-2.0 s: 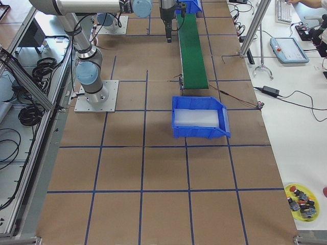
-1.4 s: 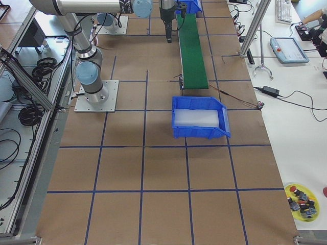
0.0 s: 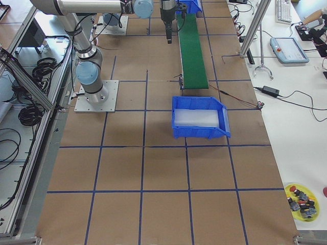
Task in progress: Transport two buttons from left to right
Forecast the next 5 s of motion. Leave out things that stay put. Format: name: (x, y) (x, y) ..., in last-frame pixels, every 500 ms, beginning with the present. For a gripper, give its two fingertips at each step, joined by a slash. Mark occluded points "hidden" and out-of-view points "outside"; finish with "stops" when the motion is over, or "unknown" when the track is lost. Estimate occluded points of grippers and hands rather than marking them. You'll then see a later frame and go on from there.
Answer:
robot's left gripper: outside outside outside outside outside/(171, 2) (170, 3)/(171, 9) (170, 6)/(170, 11) (171, 7)/(171, 9) (175, 0)/(175, 3) outside outside

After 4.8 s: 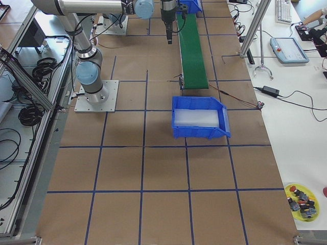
yellow-capped push button: hidden hidden hidden (189, 14) (189, 16) (190, 18) (190, 20) (190, 22) (190, 24) (191, 26) (191, 28)
robot's left gripper: outside outside (191, 4)/(192, 7) (187, 15)/(188, 17) (187, 19)/(188, 21) (188, 14)/(190, 19) (192, 2)/(194, 8) outside outside outside outside

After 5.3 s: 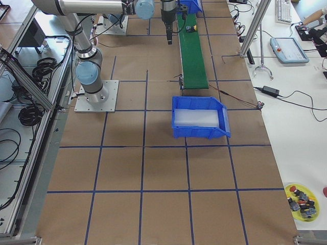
yellow-capped push button: (191, 29) (192, 30) (192, 32) (192, 35) (192, 36) (193, 38) (193, 40) (193, 42) (194, 44) (194, 46) (194, 48)
robot's left gripper: outside (183, 0)/(184, 5) (183, 3)/(183, 8) (183, 4)/(184, 9) (184, 5)/(184, 8) (185, 0)/(186, 2) outside outside outside outside (187, 3)/(188, 5)

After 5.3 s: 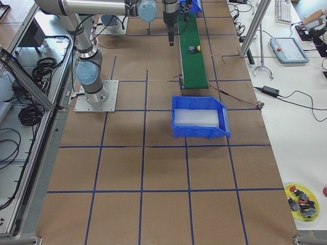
yellow-capped push button: (195, 50) (195, 51) (195, 53) (196, 55) (196, 57) (196, 60) (197, 62) (197, 64) (197, 66) (197, 68) (197, 70)
robot's left gripper: (187, 7)/(187, 10) (187, 12)/(187, 15) (186, 14)/(187, 17) (187, 11)/(188, 17) (188, 6)/(189, 12) outside/(186, 5) outside stops
robot's right gripper: (172, 37)/(172, 46) (182, 43)/(182, 52) (191, 45)/(191, 54) (195, 46)/(195, 56) (194, 53)/(195, 62) (196, 54)/(196, 64) (200, 54)/(200, 64) (199, 58)/(199, 68) (199, 62)/(199, 71) (197, 65)/(197, 70) (198, 59)/(198, 64)

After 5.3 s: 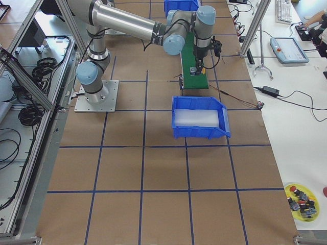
yellow-capped push button: (197, 71) (196, 89) (194, 106) (191, 116) (188, 118) (186, 119) stops
red-capped push button: hidden hidden hidden (189, 33) (189, 34) (189, 36) (190, 38) (190, 40) (190, 42) (191, 44) (191, 46)
robot's right gripper: (197, 69)/(197, 74) (196, 98)/(197, 105) (196, 110)/(197, 116) (191, 115)/(192, 121) (188, 117)/(188, 122) (186, 117)/(186, 123) (186, 114)/(186, 124) (188, 111)/(189, 124) (197, 97)/(198, 110) (201, 65)/(200, 77) (196, 47)/(196, 58)

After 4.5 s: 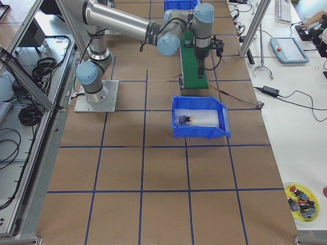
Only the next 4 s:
red-capped push button: (191, 44) (191, 46) (191, 48) (192, 50) (192, 52) (192, 54) (193, 56) (193, 59) (193, 61)
robot's right gripper: (201, 66)/(200, 78) (196, 47)/(196, 58) (197, 43)/(197, 54) (197, 45)/(198, 56) (198, 48)/(198, 60) (198, 52)/(198, 63) (196, 53)/(196, 64) stops

